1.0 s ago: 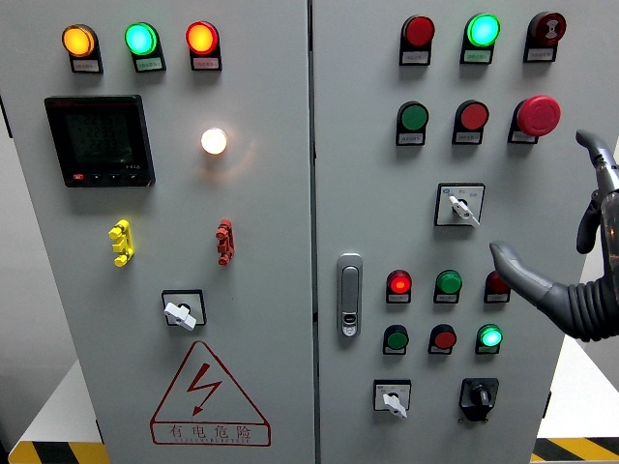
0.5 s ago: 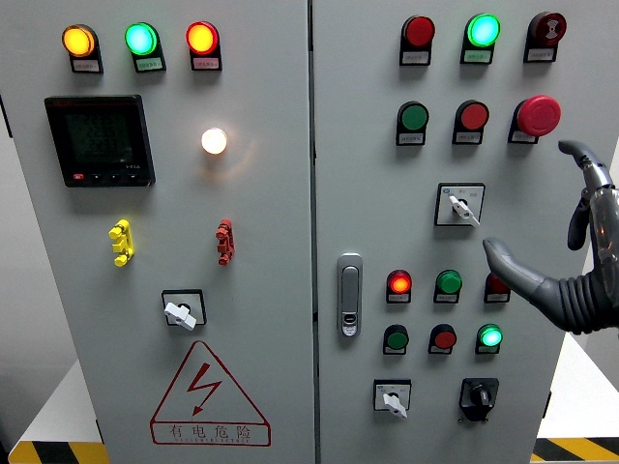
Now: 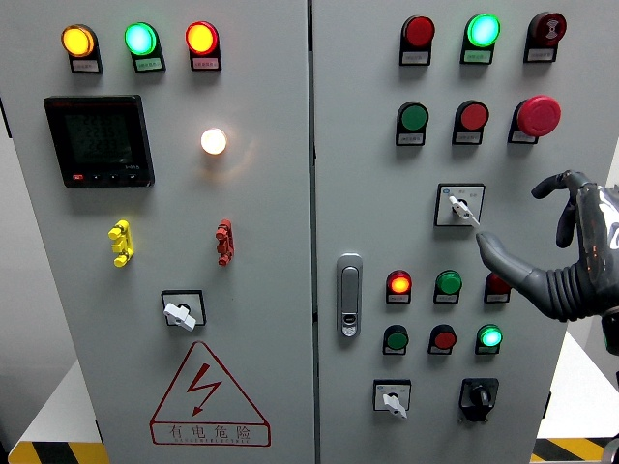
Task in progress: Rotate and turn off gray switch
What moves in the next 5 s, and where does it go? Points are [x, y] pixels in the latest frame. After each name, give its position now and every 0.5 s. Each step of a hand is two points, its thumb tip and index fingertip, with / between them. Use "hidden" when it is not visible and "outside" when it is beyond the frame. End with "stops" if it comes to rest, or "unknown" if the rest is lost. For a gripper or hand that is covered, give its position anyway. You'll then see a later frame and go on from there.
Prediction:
gray robot hand: [482, 235]/[535, 193] [461, 231]/[511, 207] [449, 230]/[498, 212] [440, 231]/[489, 217] [430, 232]/[479, 218] [426, 229]/[475, 218] [435, 218]/[474, 218] [450, 206]/[474, 218] [454, 204]/[474, 219] [457, 202]/[475, 221] [460, 203]/[476, 225]

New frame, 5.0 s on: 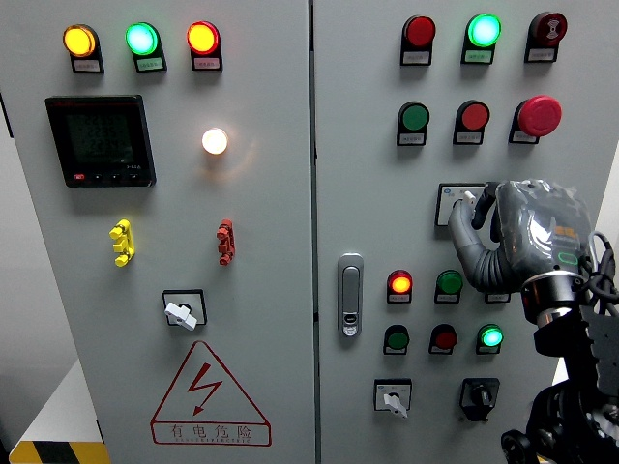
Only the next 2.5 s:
gray robot hand: [460, 203]/[476, 225] [459, 203]/[474, 222] [436, 218]/[474, 214] [435, 233]/[486, 215] [440, 238]/[493, 194] [462, 265]/[526, 172]

